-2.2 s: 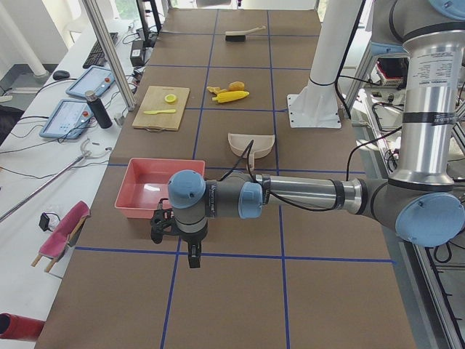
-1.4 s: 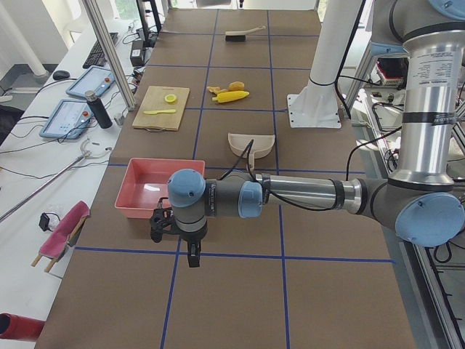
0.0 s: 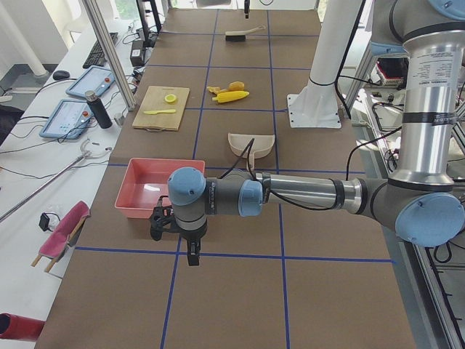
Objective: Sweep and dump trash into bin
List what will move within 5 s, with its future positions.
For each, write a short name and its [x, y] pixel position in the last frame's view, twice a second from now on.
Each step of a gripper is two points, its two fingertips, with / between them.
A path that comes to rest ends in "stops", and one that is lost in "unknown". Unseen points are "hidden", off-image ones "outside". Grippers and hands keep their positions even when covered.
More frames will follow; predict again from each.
hand brush with black bristles: [240, 34] [240, 34] [240, 34] [240, 34] [240, 34] [238, 33] [232, 26] [229, 21] [226, 18] [226, 19] [227, 22]
robot's left gripper: [196, 260]/[197, 232] [196, 257]/[197, 229] [195, 239]/[198, 212] [199, 195]/[207, 173] [213, 162]/[226, 146] [229, 143]/[247, 135] [229, 143]/[250, 142] [234, 151]/[254, 150] [237, 153]/[257, 153] [235, 158]/[254, 157] [238, 158]/[257, 157]
robot's right gripper: [249, 20]/[250, 14] [257, 30]/[257, 24] [259, 33]/[259, 27] [259, 34]/[259, 28] [259, 33]/[259, 31] [257, 33]/[257, 31] [250, 27]/[251, 25] [249, 24]/[249, 22] [246, 20]/[247, 19] stops

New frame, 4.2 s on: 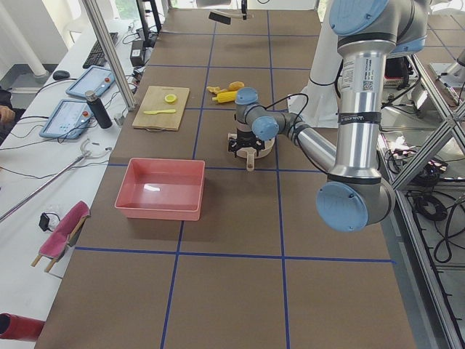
beige dustpan: [251, 146] [251, 146] [251, 146] [251, 146] [251, 146] [251, 146] [245, 138] [238, 129] [231, 121] [229, 117] [227, 113]
hand brush with black bristles: [225, 17] [226, 20] [227, 24] [229, 30] [230, 45] [232, 60] [232, 65] [233, 69] [234, 73] [235, 77] [235, 81]
robot's left gripper: [236, 156]/[256, 155] [236, 158]/[255, 157] [239, 159]/[258, 158] [241, 163]/[260, 162] [243, 166]/[262, 165] [250, 167]/[257, 166] [253, 161]/[253, 161] [246, 150]/[246, 149] [234, 135]/[234, 135] [226, 128]/[226, 128] [224, 126]/[225, 126]
robot's right gripper: [245, 20]/[246, 19] [245, 16]/[246, 16] [246, 21]/[247, 21] [254, 30]/[254, 30] [259, 41]/[258, 41] [254, 53]/[254, 53] [254, 61]/[253, 61] [253, 64]/[252, 63] [252, 68]/[251, 68] [253, 71]/[252, 71] [254, 73]/[253, 73]

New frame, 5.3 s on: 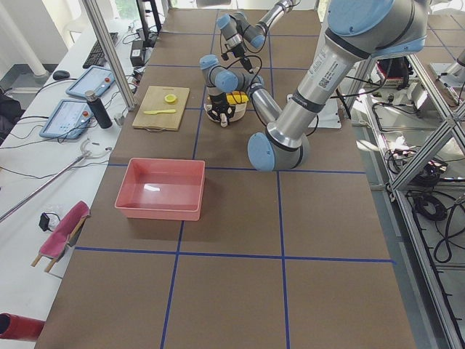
beige dustpan: [226, 111] [227, 111] [228, 112] [229, 112] [229, 112] [226, 107] [224, 101] [222, 97] [205, 108] [188, 119] [176, 137]
hand brush with black bristles: [235, 83] [235, 85] [235, 88] [235, 89] [231, 84] [219, 70] [207, 55] [198, 43] [205, 39] [213, 35] [225, 31]
yellow corn cob: [232, 99] [233, 101] [234, 104] [234, 106] [234, 105] [232, 100] [230, 94] [228, 90] [215, 101] [200, 114] [193, 129]
brown potato: [235, 92] [235, 95] [235, 97] [235, 99] [235, 100] hidden hidden hidden hidden hidden [190, 117]
ginger root: hidden hidden hidden [219, 104] [219, 103] [218, 100] [216, 98] [215, 95] [201, 104] [186, 114] [177, 131]
robot's left gripper: [225, 125]/[226, 125] [226, 125]/[226, 125] [227, 126]/[228, 126] [228, 126]/[228, 126] [228, 129]/[228, 129] [228, 129]/[228, 129] [228, 123]/[228, 123] [231, 118]/[231, 118] [218, 126]/[218, 126] [205, 140]/[206, 140] [210, 157]/[210, 157]
robot's right gripper: [253, 75]/[252, 75] [255, 78]/[254, 78] [255, 84]/[254, 84] [255, 85]/[254, 85] [251, 82]/[250, 82] [245, 73]/[245, 73] [230, 56]/[230, 56] [219, 41]/[220, 41] [219, 35]/[220, 35] [229, 34]/[229, 34] [247, 32]/[247, 31]

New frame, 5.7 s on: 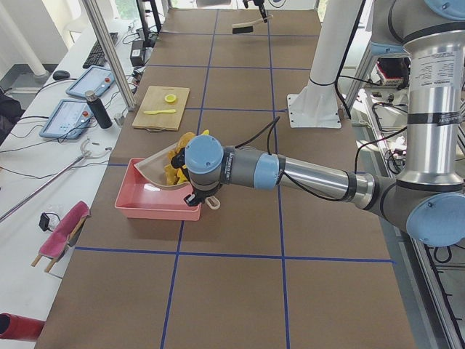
beige dustpan: [169, 170] [158, 185] [149, 198] [147, 196] [151, 198] [155, 199] [150, 197] [144, 195] [141, 172] [139, 148] [137, 123]
hand brush with black bristles: [248, 26] [247, 27] [246, 29] [245, 35] [244, 37] stops
yellow corn cob: [190, 153] [171, 170] [156, 184] [173, 174] [170, 178] [166, 183] [163, 184] stops
brown potato: [186, 142] hidden hidden [166, 171] [165, 174] [164, 176] [165, 176] stops
ginger root: [171, 167] [159, 181] [147, 193] hidden hidden [149, 190] stops
robot's left gripper: [206, 198]/[207, 197] [199, 214]/[199, 213] [179, 222]/[179, 221] [166, 216]/[166, 216] [169, 217]/[170, 217] [161, 212]/[161, 212] [154, 195]/[154, 195] [146, 198]/[147, 197] [133, 203]/[133, 202] [132, 174]/[132, 174] [158, 138]/[159, 138]
robot's right gripper: [267, 23]/[266, 21] [269, 24]/[269, 22] [266, 28]/[265, 26] [265, 33]/[265, 31] [264, 35]/[263, 34] [262, 38]/[261, 36] [261, 39]/[260, 34] [255, 34]/[254, 29] [242, 17]/[243, 11] [239, 8]/[243, 2] [232, 4]/outside

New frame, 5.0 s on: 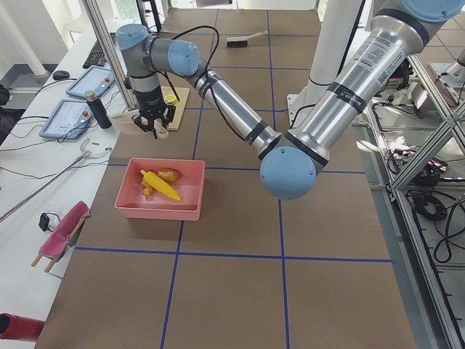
beige dustpan: [137, 122] [168, 111] [198, 103] [208, 112] [219, 120] [225, 126] stops
robot's left gripper: [160, 137]/[160, 137] [192, 119]/[192, 119] [217, 123]/[217, 123] [229, 134]/[229, 134] [231, 140]/[232, 140] [229, 142]/[230, 142] [217, 141]/[235, 137] [211, 132]/[229, 126] [191, 141]/[205, 129] [183, 172]/[191, 155] [194, 215]/[195, 193]

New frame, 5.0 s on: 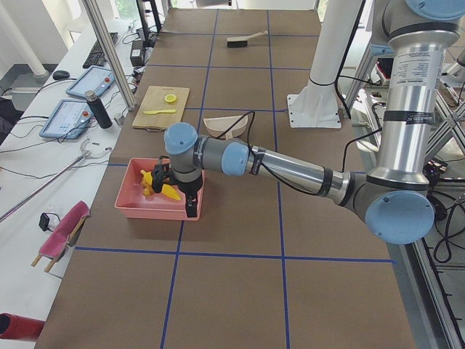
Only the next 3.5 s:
robot's left gripper: [195, 218]/[196, 195] [214, 247]/[210, 222] [213, 250]/[209, 225] stops

